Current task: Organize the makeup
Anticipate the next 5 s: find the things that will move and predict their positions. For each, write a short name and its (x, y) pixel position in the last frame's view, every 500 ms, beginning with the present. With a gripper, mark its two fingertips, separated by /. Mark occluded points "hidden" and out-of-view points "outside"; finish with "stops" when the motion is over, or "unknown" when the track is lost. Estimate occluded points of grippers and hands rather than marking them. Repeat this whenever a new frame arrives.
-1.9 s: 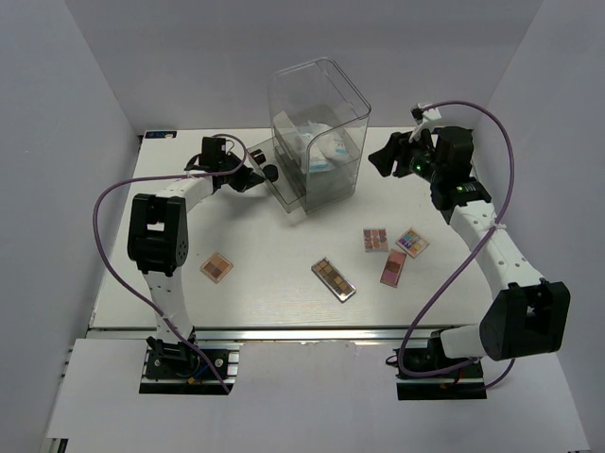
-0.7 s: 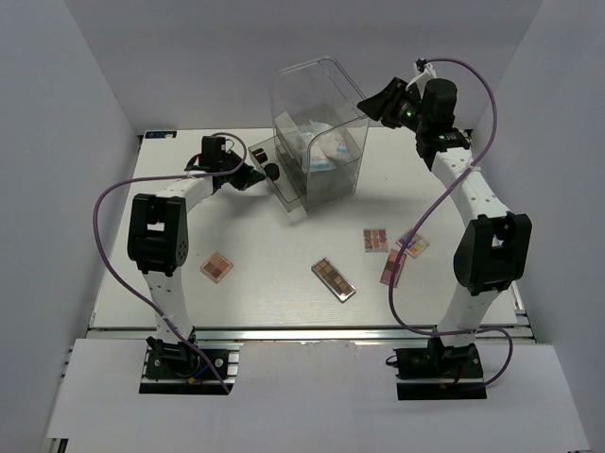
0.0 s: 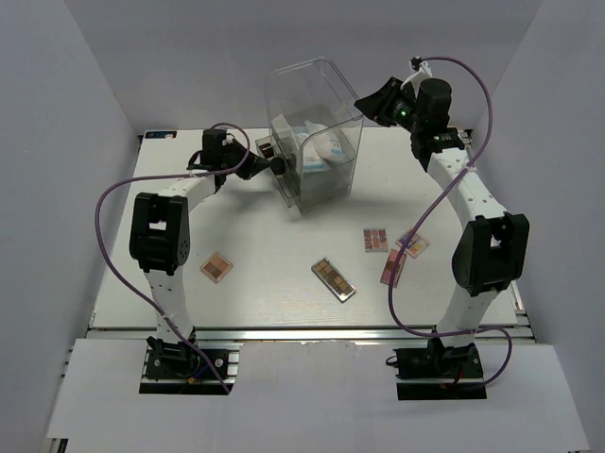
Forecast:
clear plastic makeup organizer: (313, 138) (307, 139) (305, 140) (305, 140) (305, 140) (305, 140) (305, 140) (305, 140) (303, 141) stops
shallow clear drawer: (309, 179) (304, 181) (302, 181) (302, 181) (302, 181) (302, 181) (302, 181) (302, 181) (296, 184) (287, 188) (276, 192)
robot's left gripper: (271, 163)/(271, 163) (279, 164)/(279, 164) (254, 144)/(254, 144) (249, 183)/(249, 183) (277, 172)/(277, 172) (277, 176)/(277, 176) (272, 179)/(278, 172) (276, 183)/(280, 178) (280, 179)/(280, 179) (262, 191)/(262, 190) (247, 211)/(255, 199)
robot's right gripper: (355, 104)/(360, 106) (346, 107)/(351, 108) (346, 107)/(351, 109) (346, 107)/(351, 109) (346, 107)/(351, 108) (347, 107)/(351, 108) (346, 107)/(351, 108) (346, 107)/(351, 109) (347, 108)/(351, 109) (345, 110)/(349, 111) (334, 117)/(352, 121)

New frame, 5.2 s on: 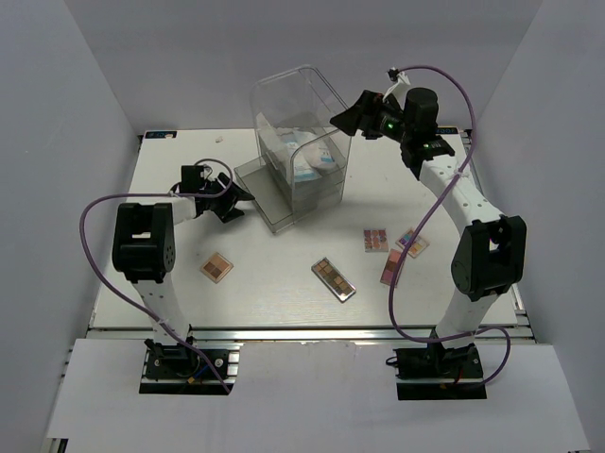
long brown eyeshadow palette: (334, 279) (334, 279) (334, 279) (334, 279) (334, 279) (330, 278) (323, 275) (259, 222) hidden hidden (278, 205)
robot's left gripper: (243, 212)/(253, 198) (201, 199)/(217, 181) (188, 231)/(208, 213) (183, 245)/(203, 227) (182, 253)/(202, 235) (182, 256)/(203, 237) (182, 256)/(203, 237) (182, 256)/(203, 237) (185, 257)/(206, 238) (191, 264)/(210, 244) (212, 285)/(234, 266)
robot's right gripper: (331, 121)/(349, 122) (357, 123)/(375, 119) (355, 220)/(366, 193) (321, 270)/(338, 247) (316, 277)/(334, 257) (323, 284)/(337, 270) (317, 282)/(325, 266) (237, 213)/(247, 196) (248, 196)/(259, 181) (252, 194)/(268, 172) (254, 205)/(265, 177)

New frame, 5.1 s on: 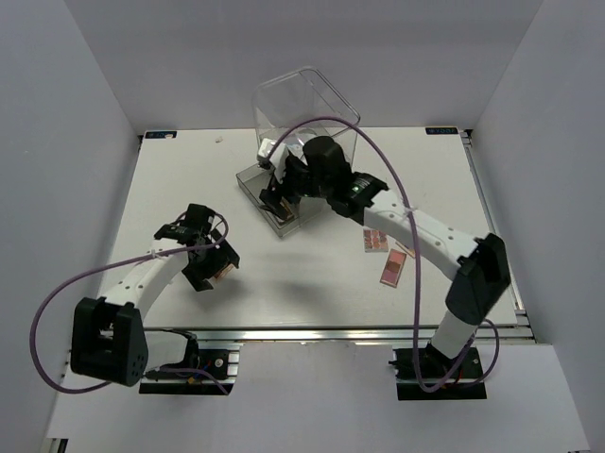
square peach-brown eyeshadow palette: (216, 267) (217, 267) (219, 265) (229, 241) (256, 166) (258, 181) (259, 186) stops
robot's left gripper: (211, 286)/(234, 267) (207, 281)/(231, 262) (207, 276)/(227, 261) (224, 244)/(242, 229) (249, 173)/(267, 159) (246, 184)/(267, 169) (236, 176)/(258, 160) (197, 207)/(220, 187) (196, 227)/(218, 206) (194, 229)/(216, 208) (194, 233)/(215, 212)
robot's right gripper: (259, 205)/(270, 176) (279, 225)/(287, 195) (282, 230)/(286, 199) (297, 242)/(302, 207) (319, 228)/(332, 198) (329, 223)/(345, 195) (348, 225)/(368, 209) (361, 242)/(387, 236) (363, 241)/(390, 236) (365, 240)/(387, 236) (362, 230)/(383, 222)

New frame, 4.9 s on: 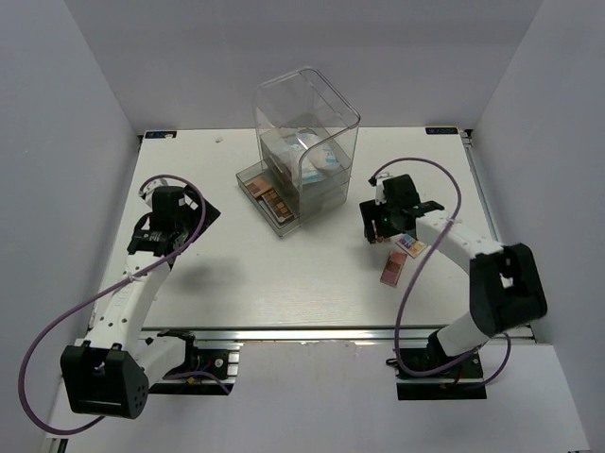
square pink nine-pan palette: (381, 233) (328, 244) (284, 234) hidden hidden hidden hidden (272, 200) hidden (272, 200) (272, 200)
robot's left gripper: (194, 232)/(215, 211) (193, 233)/(215, 212) (191, 232)/(212, 210) (190, 235)/(211, 213) (190, 236)/(211, 214) (190, 237)/(211, 215) (193, 233)/(213, 212) (239, 208)/(249, 201) (355, 209)/(382, 215) (375, 248)/(401, 261) (383, 257)/(409, 271)
robot's right gripper: (366, 235)/(387, 229) (326, 257)/(334, 234) (259, 234)/(270, 212) (257, 216)/(271, 196) (265, 206)/(276, 186) (265, 210)/(278, 186) (259, 222)/(265, 205) (336, 222)/(340, 206) (415, 194)/(436, 190) (428, 197)/(448, 202) (428, 197)/(447, 201)

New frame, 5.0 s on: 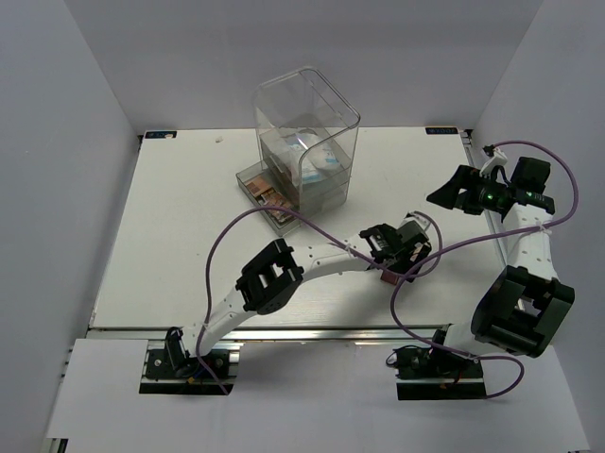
rectangular pink blush palette: (393, 268) (386, 264) (343, 260) (286, 233) (253, 183) (264, 180) stops
robot's left gripper: (383, 257)/(409, 271) (379, 255)/(394, 263) (347, 265)/(362, 273) (268, 227)/(283, 219) (247, 185)/(257, 173) (257, 182)/(267, 170) (252, 180)/(269, 163) (230, 181)/(251, 163) (221, 217)/(242, 199) stops
robot's right gripper: (428, 197)/(447, 201) (429, 197)/(448, 201) (428, 205)/(449, 206) (405, 236)/(427, 225) (404, 229)/(429, 219) (406, 232)/(430, 222) (406, 235)/(431, 226) (404, 241)/(426, 228) (401, 240)/(420, 226) (399, 252)/(418, 238) (401, 252)/(418, 239)

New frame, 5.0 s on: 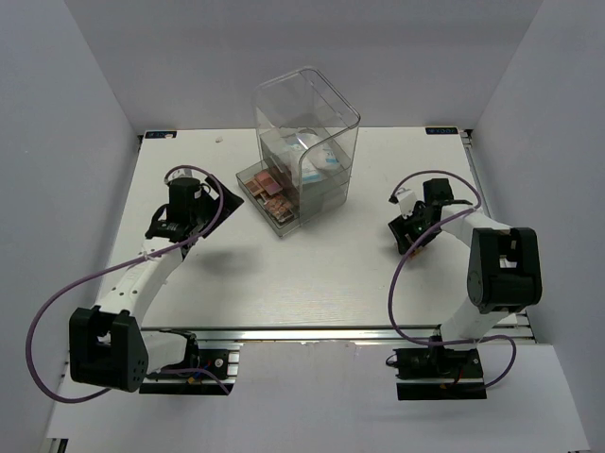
multicolored square eyeshadow palette: (412, 244) (346, 264) hidden hidden hidden hidden (283, 216) stops
robot's left gripper: (220, 219)/(240, 200) (210, 220)/(230, 201) (191, 234)/(212, 213) (179, 248)/(201, 225) (180, 250)/(202, 227) (181, 250)/(203, 228) (183, 249)/(204, 226) (209, 227)/(210, 226) (231, 235)/(231, 235) (241, 237)/(241, 237) (246, 233)/(246, 233)
robot's right gripper: (401, 251)/(418, 238) (357, 269)/(357, 243) (251, 229)/(257, 203) (256, 215)/(269, 194) (268, 207)/(281, 187) (268, 209)/(281, 188) (267, 213)/(281, 189) (251, 200)/(251, 198) (319, 150)/(319, 150) (395, 105)/(395, 105) (396, 135)/(396, 135)

